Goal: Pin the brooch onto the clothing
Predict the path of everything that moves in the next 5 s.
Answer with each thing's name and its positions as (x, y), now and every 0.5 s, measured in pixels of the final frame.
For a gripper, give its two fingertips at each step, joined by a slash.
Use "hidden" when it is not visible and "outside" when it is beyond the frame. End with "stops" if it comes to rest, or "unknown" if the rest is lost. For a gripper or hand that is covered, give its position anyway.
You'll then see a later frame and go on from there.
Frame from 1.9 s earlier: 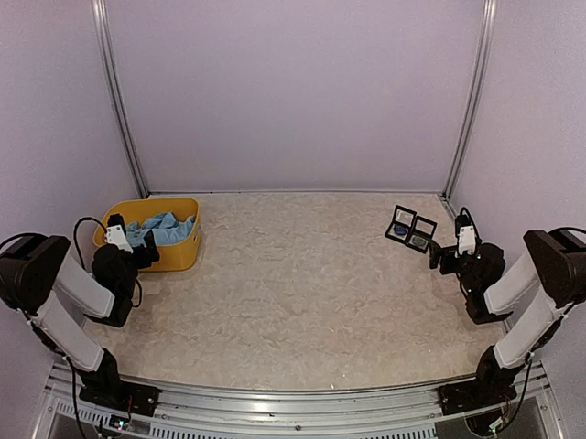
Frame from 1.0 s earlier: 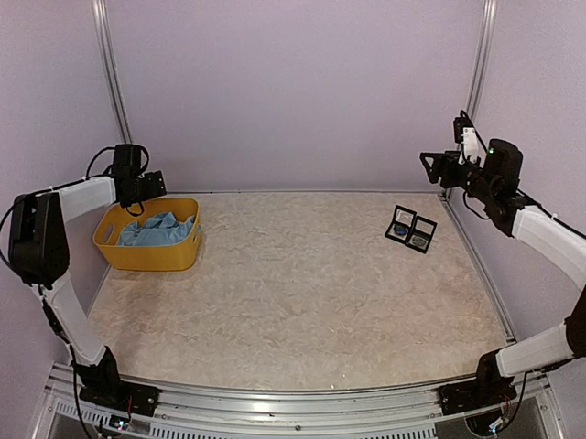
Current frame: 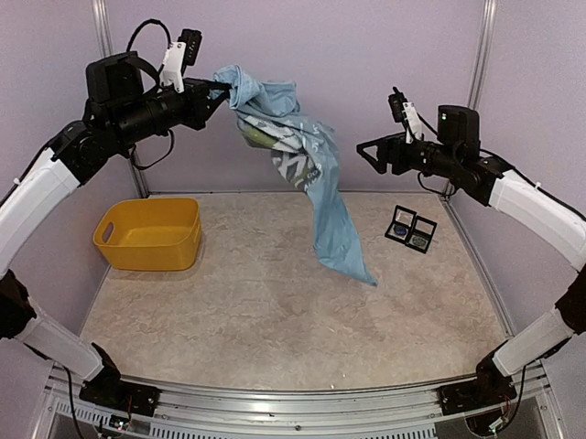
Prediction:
light blue printed T-shirt: (302, 165) (335, 268) (330, 274) (331, 279) (331, 282) (331, 282) (323, 236) (293, 151) (302, 209) (300, 154) (299, 169)
robot's left gripper: (233, 92)/(234, 92) (292, 205)/(292, 205) (266, 225)/(267, 226) (225, 200)/(251, 209) (285, 236)/(294, 261) (285, 244)/(289, 256) (257, 178)/(258, 178) (184, 68)/(185, 69) (213, 123)/(214, 124) (235, 72)/(236, 72) (229, 111)/(230, 112)
robot's right gripper: (358, 148)/(379, 142) (356, 176)/(375, 172) (353, 234)/(362, 230) (346, 227)/(357, 222) (352, 247)/(360, 233) (349, 237)/(349, 237) (352, 172)/(352, 172) (409, 67)/(409, 66) (369, 96)/(370, 96) (371, 64)/(371, 64) (358, 116)/(358, 116)

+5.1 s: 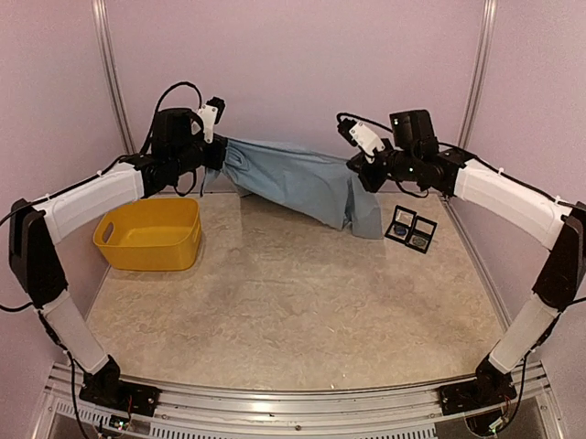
light blue printed T-shirt: (299, 181) (293, 230) (289, 270) (292, 270) (293, 265) (292, 270) stops
robot's left gripper: (224, 141)/(225, 142) (199, 252)/(220, 254) (238, 259)/(253, 263) (270, 273)/(276, 277) (261, 333)/(264, 337) (259, 308)/(264, 313) (210, 271)/(229, 271) (200, 273)/(217, 268) (204, 280)/(213, 278) (205, 280)/(205, 280) (199, 320)/(200, 320)
robot's right gripper: (348, 165)/(348, 165) (323, 340)/(326, 334) (336, 303)/(338, 301) (334, 263)/(334, 263) (333, 248)/(333, 248) (333, 241)/(333, 241) (317, 262)/(317, 262) (323, 263)/(323, 263) (327, 266)/(327, 266) (332, 270)/(332, 269) (341, 264)/(341, 264)

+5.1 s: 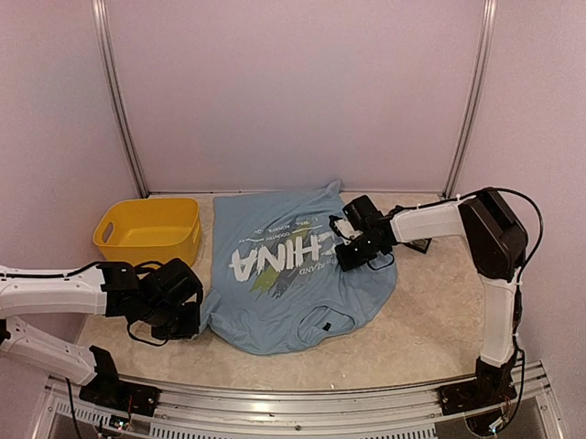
light blue printed T-shirt: (293, 271) (288, 277) (288, 278) (299, 282) (306, 284) (304, 284) (298, 284) (293, 284) (291, 285) (292, 290) (294, 293)
robot's left gripper: (195, 330)/(195, 330) (169, 340)/(185, 338) (174, 314)/(189, 313) (199, 328)/(218, 330) (235, 331)/(252, 339) (247, 342)/(248, 342) (196, 304)/(196, 304) (180, 299)/(196, 301) (226, 325)/(236, 330) (220, 296)/(233, 302) (248, 260)/(259, 262)
robot's right gripper: (341, 263)/(341, 263) (333, 263)/(333, 263) (355, 311)/(355, 311) (381, 311)/(381, 311) (374, 298)/(374, 298) (371, 298)/(371, 298) (377, 309)/(377, 309) (378, 293)/(378, 293) (392, 311)/(392, 311) (385, 322)/(385, 322) (414, 297)/(414, 297)

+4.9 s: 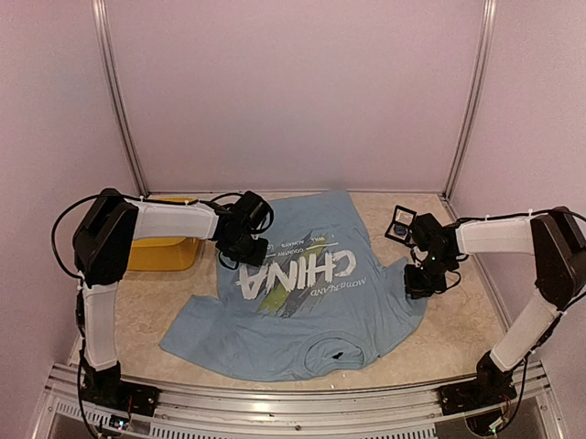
robot's left gripper: (248, 257)/(260, 260) (229, 257)/(242, 260) (242, 274)/(255, 279) (223, 320)/(236, 325) (214, 332)/(228, 337) (236, 229)/(248, 231) (230, 230)/(242, 232) (220, 219)/(239, 225) (212, 185)/(242, 191) (216, 201)/(245, 208) (216, 202)/(246, 210)
robot's right gripper: (413, 295)/(413, 295) (430, 311)/(430, 311) (410, 265)/(410, 265) (416, 286)/(416, 286) (434, 291)/(434, 291) (374, 220)/(374, 220) (357, 221)/(357, 221) (366, 221)/(373, 219) (395, 224)/(402, 220) (393, 233)/(400, 228) (396, 231)/(402, 226)

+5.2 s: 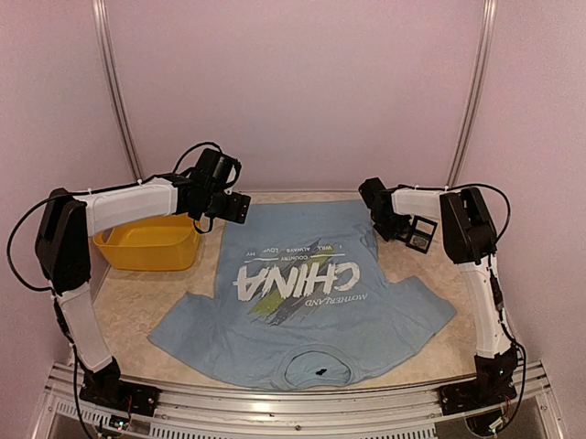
round brooch: hidden hidden hidden hidden (325, 170) (297, 175) (297, 175) (298, 179) stops
robot's left gripper: (217, 203)/(246, 211) (217, 203)/(246, 211) (217, 204)/(246, 211) (228, 183)/(257, 194) (268, 160)/(280, 179) (285, 169)/(287, 175) (290, 173)/(290, 173) (291, 180)/(291, 181) stops
robot's right gripper: (397, 232)/(403, 226) (402, 229)/(405, 225) (406, 225)/(406, 225) (379, 184)/(379, 184) (315, 160)/(315, 160) (302, 173)/(302, 173) (301, 172)/(301, 172) (303, 177)/(299, 166) (302, 180)/(299, 169) (301, 184)/(299, 173) (299, 183)/(298, 175)

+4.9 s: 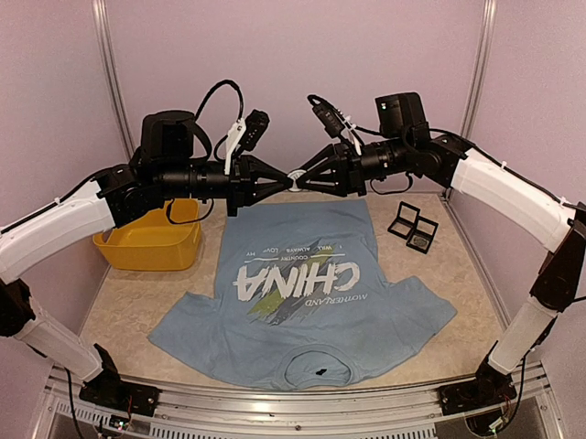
light blue printed T-shirt: (299, 301) (299, 301) (299, 301) (299, 301) (299, 301) (299, 301) (285, 303) (281, 305) stops
round brooch: (298, 180) (298, 184) (297, 186) (301, 192) (325, 229) (350, 266) (370, 295) (368, 283) (360, 283) (353, 296) (349, 308)
robot's left gripper: (292, 182)/(292, 183) (291, 186)/(291, 186) (291, 188)/(291, 188) (291, 188)/(291, 188) (294, 193)/(294, 194) (251, 241)/(267, 249) (200, 296)/(218, 298) (300, 277)/(314, 293) (316, 314)/(326, 336) (325, 329)/(327, 334) (323, 328)/(323, 328)
robot's right gripper: (299, 182)/(298, 175) (306, 194)/(305, 185) (305, 185)/(305, 182) (303, 188)/(303, 188) (304, 192)/(304, 192) (349, 262)/(350, 262) (371, 295)/(372, 295) (371, 282)/(371, 282) (362, 284)/(362, 284) (357, 293)/(357, 293) (347, 309)/(348, 309)

